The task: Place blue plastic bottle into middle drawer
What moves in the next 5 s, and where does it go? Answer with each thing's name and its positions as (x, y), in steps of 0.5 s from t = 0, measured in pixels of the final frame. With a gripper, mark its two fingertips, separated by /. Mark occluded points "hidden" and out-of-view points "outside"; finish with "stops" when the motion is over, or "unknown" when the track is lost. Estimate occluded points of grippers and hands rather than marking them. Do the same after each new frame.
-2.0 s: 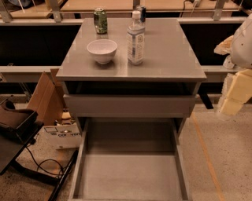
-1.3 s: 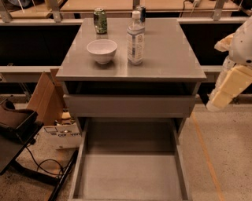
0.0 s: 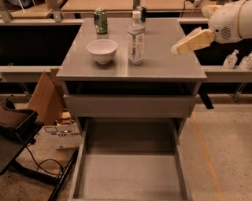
clear plastic bottle with white cap: (136, 40) (136, 40) (136, 40) (136, 40) (136, 40) (136, 40) (136, 37) (136, 36) (134, 37) (137, 29) (142, 26)
robot gripper with yellow fingers: (173, 51)/(203, 9) (159, 49)/(187, 14) (154, 48)/(181, 17) (148, 46)/(175, 17) (135, 38)/(161, 15) (128, 34)/(151, 17) (126, 31)/(141, 21) (126, 31)/(139, 22) (125, 31)/(138, 23) (127, 22)/(141, 13) (130, 20)/(146, 9)

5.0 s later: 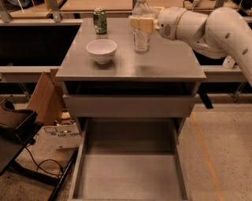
clear plastic bottle with white cap: (142, 26) (147, 43) (149, 75) (152, 113) (150, 134) (145, 140) (136, 139) (128, 137) (119, 135) (114, 137) (113, 138)
robot gripper with yellow fingers: (130, 20)/(146, 9) (135, 38)/(153, 26) (138, 71)/(157, 60) (142, 108)/(160, 100) (141, 128)/(157, 121) (136, 136)/(152, 128) (128, 136)/(142, 127) (119, 135)/(133, 125) (111, 133)/(123, 124) (107, 134)/(120, 127) (106, 135)/(119, 128)

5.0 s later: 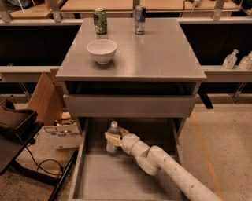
robot gripper with yellow fingers: (106, 135)/(119, 128) (105, 135)/(118, 127) (105, 134)/(119, 125) (101, 141)/(125, 124) (102, 144)/(130, 124) (116, 151)/(141, 129) (131, 160)/(151, 134) (146, 157)/(163, 130) (151, 158)/(165, 130) (154, 159)/(168, 130) (161, 164)/(173, 132)

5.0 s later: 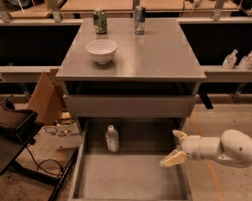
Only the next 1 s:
robot gripper with yellow fingers: (161, 164)/(173, 132) (182, 166)/(192, 127) (204, 168)/(211, 122)

